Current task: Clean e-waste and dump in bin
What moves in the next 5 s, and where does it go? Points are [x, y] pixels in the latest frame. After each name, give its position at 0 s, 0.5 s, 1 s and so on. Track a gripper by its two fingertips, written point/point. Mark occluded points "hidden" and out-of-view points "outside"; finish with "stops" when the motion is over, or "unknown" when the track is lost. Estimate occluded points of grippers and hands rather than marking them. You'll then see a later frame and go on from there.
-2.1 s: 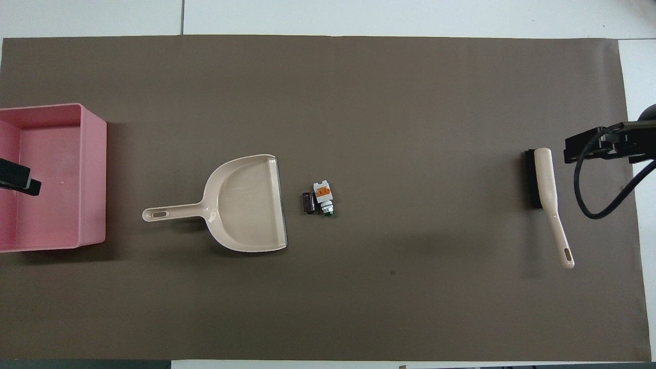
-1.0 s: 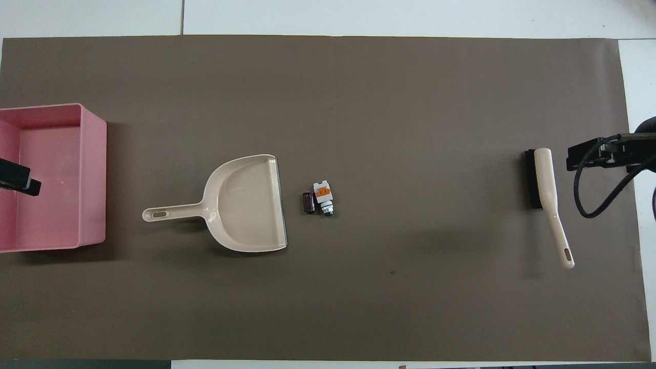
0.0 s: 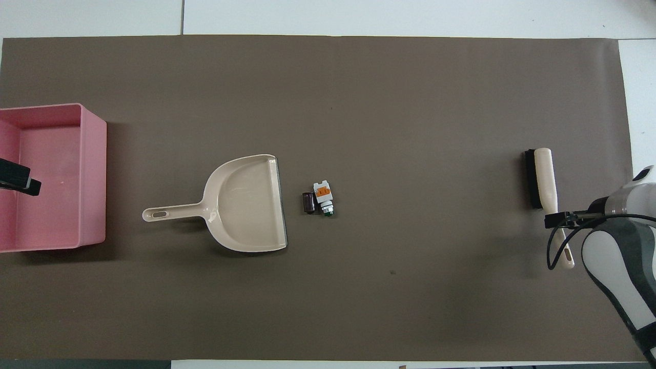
beige hand brush with black bristles: [548, 202] [548, 202] [548, 202] [548, 202] [549, 202] [546, 198] [496, 193] [422, 202] [378, 209] [356, 214] [318, 228]
small black capacitor: [309, 202] [309, 202] [309, 202] [309, 202] [309, 202] [309, 202] [309, 202] [309, 202] [309, 202] [307, 202] [288, 206]
white switch with orange and green parts: [324, 198] [324, 198] [324, 198] [324, 198] [324, 198] [324, 198] [324, 198] [324, 198] [324, 198] [322, 199] [301, 206]
robot's left gripper: [29, 188]/outside [30, 191]/outside [34, 184]/outside [73, 202]/[36, 171] [129, 221]/[115, 179] [171, 227]/[165, 188] [187, 236]/[182, 200] [192, 221]/[189, 206] [192, 215]/[189, 202] [186, 211]/[185, 198] [181, 214]/[180, 201]
robot's right gripper: [590, 221]/[550, 222] [580, 230]/[542, 229] [571, 230]/[546, 231] [567, 231]/[548, 231] [564, 232]/[549, 233] [562, 230]/[552, 230] [519, 220]/[508, 222] [429, 239]/[418, 242] [389, 243]/[378, 245] [373, 242]/[362, 245] [340, 261]/[329, 264]

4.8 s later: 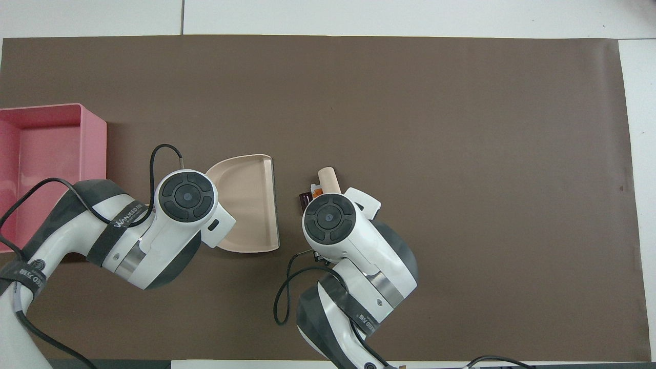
beige dustpan: [226, 205] [225, 206] [224, 207] [224, 207] [222, 208] [207, 193] [121, 173] [57, 169] [17, 171] [6, 174] [1, 170]
beige hand brush with black bristles: [334, 223] [291, 236] [269, 245] [294, 243] [355, 220] [457, 177] [578, 163] [580, 179] [561, 191] [558, 195] [557, 197]
small black capacitor: [305, 202] [261, 212] [233, 219] [235, 218] [236, 219] [222, 205] [121, 191] [58, 187] [15, 187] hidden hidden
white switch with orange and green parts: [319, 200] [273, 215] [246, 226] [250, 228] [251, 228] [239, 212] [151, 196] [84, 194] [43, 196] hidden [59, 192]
robot's left gripper: [183, 213]/[182, 200] [180, 214]/[180, 201] [180, 214]/[179, 201] [179, 215]/[179, 201] [181, 213]/[181, 200] [170, 201]/[169, 187] [76, 183]/[76, 167] [26, 177]/[27, 161] outside outside outside
robot's right gripper: [355, 250]/[345, 252] [299, 277]/[289, 280] [275, 280]/[263, 282] [308, 283]/[296, 285] [373, 255]/[361, 257] [471, 211]/[458, 213] [599, 202]/[584, 202] [597, 209]/[585, 210] [575, 224]/[564, 224] [576, 225]/[558, 226] [617, 181]/[574, 185]

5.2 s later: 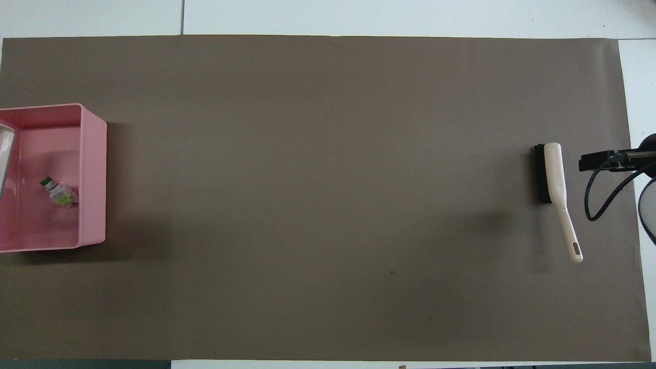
beige dustpan: [0, 166] [0, 146] [0, 158] [65, 174] [154, 187] [221, 200] [238, 202] stops
robot's left gripper: outside outside outside outside [110, 188]/[112, 173] [179, 198]/[181, 184] [195, 201]/[197, 188] [182, 220]/[165, 184] [147, 210]/[105, 196] [65, 174]/[12, 176] [12, 163]/outside
robot's right gripper: [635, 163]/[585, 164] outside/[626, 158] outside/[613, 161] outside/[600, 164] [653, 172]/[590, 167] [643, 165]/[581, 161] stops

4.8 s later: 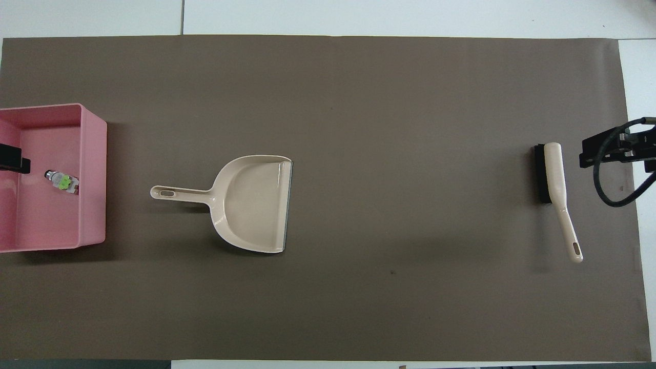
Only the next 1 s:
robot's left gripper: [19, 166]/outside [16, 165]/outside [23, 180]/outside

